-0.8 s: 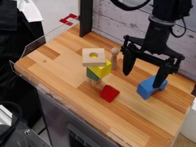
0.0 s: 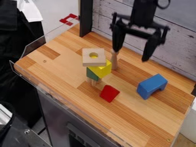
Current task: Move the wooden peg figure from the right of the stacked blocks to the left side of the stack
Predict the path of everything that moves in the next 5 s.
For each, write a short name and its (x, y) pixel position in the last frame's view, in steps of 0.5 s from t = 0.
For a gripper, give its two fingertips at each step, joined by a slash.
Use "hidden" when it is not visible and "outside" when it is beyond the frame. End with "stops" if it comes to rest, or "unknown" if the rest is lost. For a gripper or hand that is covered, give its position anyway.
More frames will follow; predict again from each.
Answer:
wooden peg figure: (114, 59) (114, 59) (114, 59) (114, 59) (114, 59) (114, 59) (113, 58) (104, 40) (77, 28) (62, 36) (59, 46)
black robot gripper: (116, 52)/(144, 61) (109, 43)/(135, 50) (105, 38)/(130, 44) (106, 42)/(130, 48) (103, 50)/(124, 56) (99, 54)/(120, 60) (104, 56)/(118, 60) (98, 40)/(108, 41) (71, 29)/(82, 29) (56, 37)/(67, 36) (53, 48)/(65, 47)

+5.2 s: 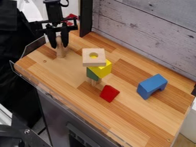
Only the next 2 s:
wooden peg figure: (60, 47) (62, 52) stops
black robot gripper: (54, 48)/(66, 47) (53, 34)/(77, 32) (70, 40)/(99, 42) (92, 51)/(124, 57) (105, 58)/(139, 67)

